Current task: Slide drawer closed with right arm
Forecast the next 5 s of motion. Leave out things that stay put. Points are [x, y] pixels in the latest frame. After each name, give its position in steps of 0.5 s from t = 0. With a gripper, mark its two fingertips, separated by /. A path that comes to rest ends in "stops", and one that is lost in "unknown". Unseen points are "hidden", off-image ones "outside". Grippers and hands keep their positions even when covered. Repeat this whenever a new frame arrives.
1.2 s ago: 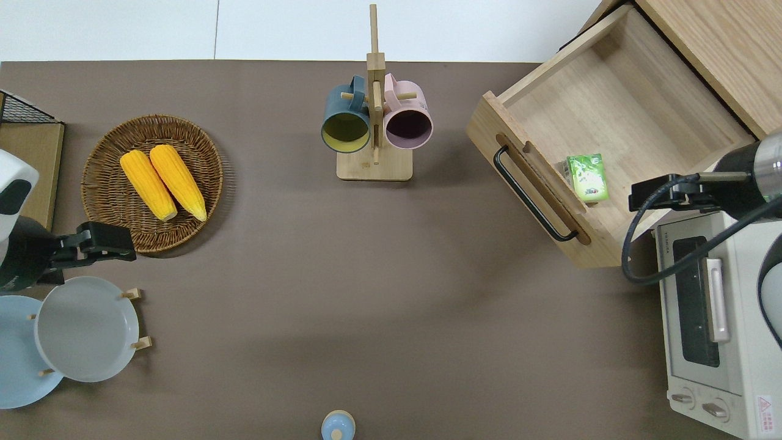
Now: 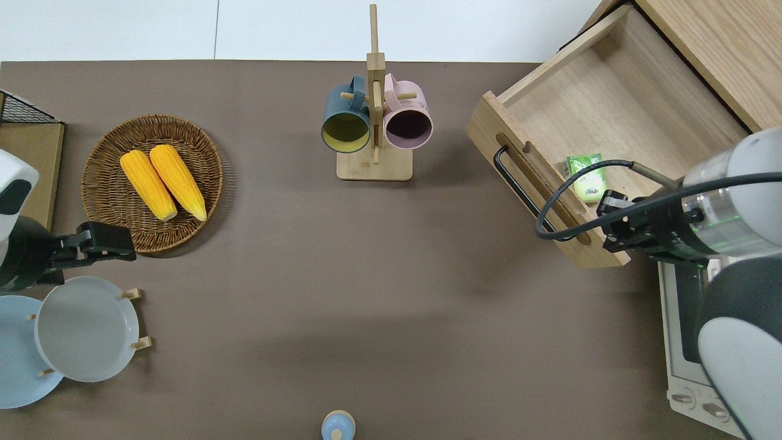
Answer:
wooden drawer with black handle: [610, 137] [610, 137] [610, 137] [610, 137] [612, 135] [614, 133] [616, 131] [634, 117] [667, 93] [685, 78] [698, 67]
robot's right gripper: [612, 245]/[609, 243] [553, 272]/[552, 271] [500, 281]/[499, 281] [488, 269]/[488, 269] [488, 244]/[488, 243] [500, 221]/[500, 221] [513, 198]/[513, 198] [537, 178]/[537, 178] [570, 159]/[569, 159] [605, 145]/[605, 145] [642, 128]/[641, 127]

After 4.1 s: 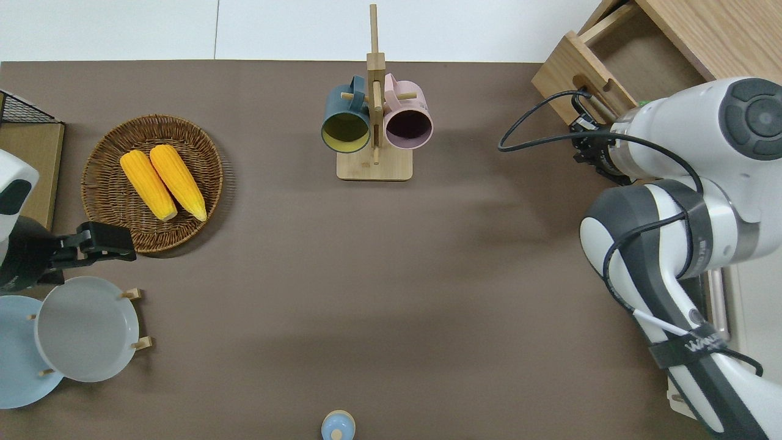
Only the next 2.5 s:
wooden drawer with black handle: [676, 86] [688, 75] [701, 65] [711, 56] stops
robot's right gripper: [581, 155]/[580, 155] [616, 141]/[615, 141] [641, 128]/[641, 127] [638, 125]/[638, 125] [607, 153]/[607, 153] [642, 193]/[614, 190]

